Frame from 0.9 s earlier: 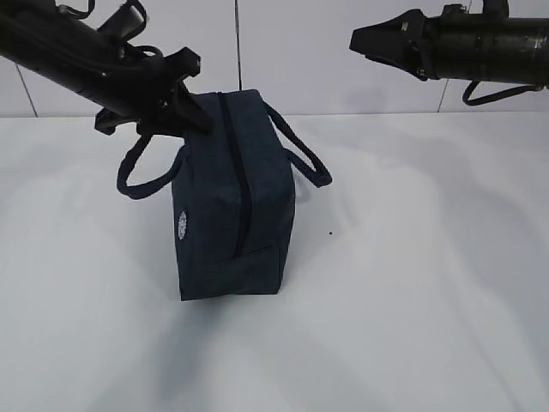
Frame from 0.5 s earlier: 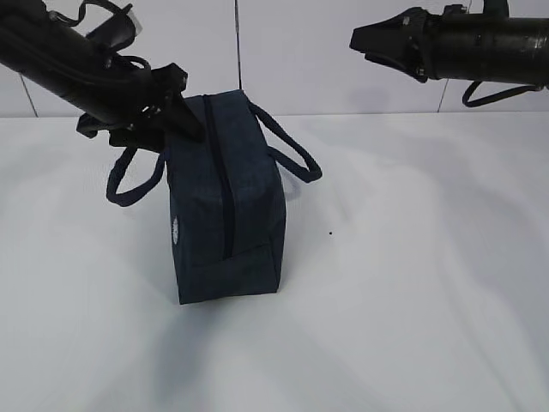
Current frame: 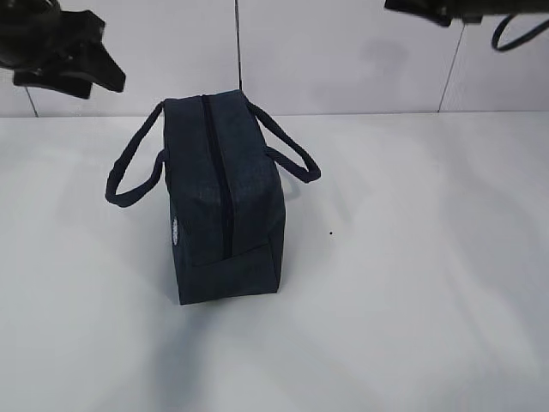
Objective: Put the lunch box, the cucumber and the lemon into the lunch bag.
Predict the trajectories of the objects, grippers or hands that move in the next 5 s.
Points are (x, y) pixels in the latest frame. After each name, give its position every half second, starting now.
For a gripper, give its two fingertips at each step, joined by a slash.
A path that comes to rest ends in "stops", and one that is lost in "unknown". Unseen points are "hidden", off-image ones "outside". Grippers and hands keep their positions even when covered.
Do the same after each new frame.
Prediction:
robot's left gripper: (99, 91)/(126, 86) (39, 36)/(69, 34) outside outside stops

